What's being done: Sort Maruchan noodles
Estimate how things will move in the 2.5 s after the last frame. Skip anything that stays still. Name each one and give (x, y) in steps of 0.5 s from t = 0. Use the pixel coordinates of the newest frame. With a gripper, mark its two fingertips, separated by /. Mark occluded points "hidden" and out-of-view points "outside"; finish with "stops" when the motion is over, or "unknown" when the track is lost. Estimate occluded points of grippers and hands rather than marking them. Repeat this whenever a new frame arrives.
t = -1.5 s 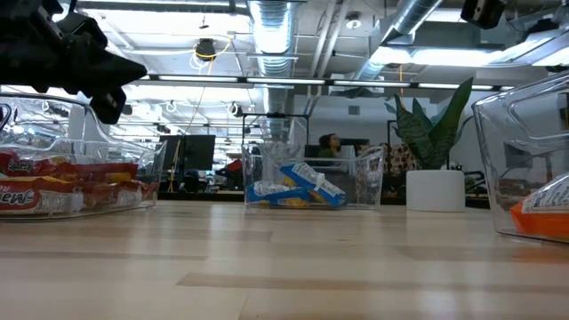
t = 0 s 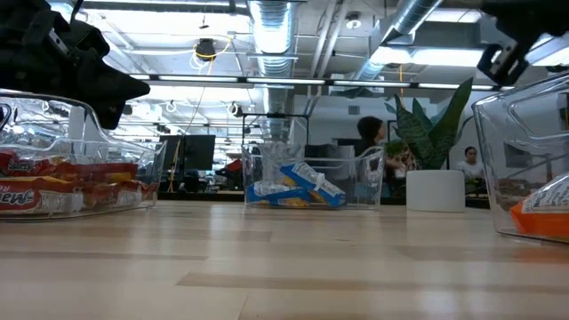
robot's right gripper: (485, 11)/(485, 11) (467, 37)/(467, 37) (462, 78)/(461, 80) (462, 85)/(459, 88) stops

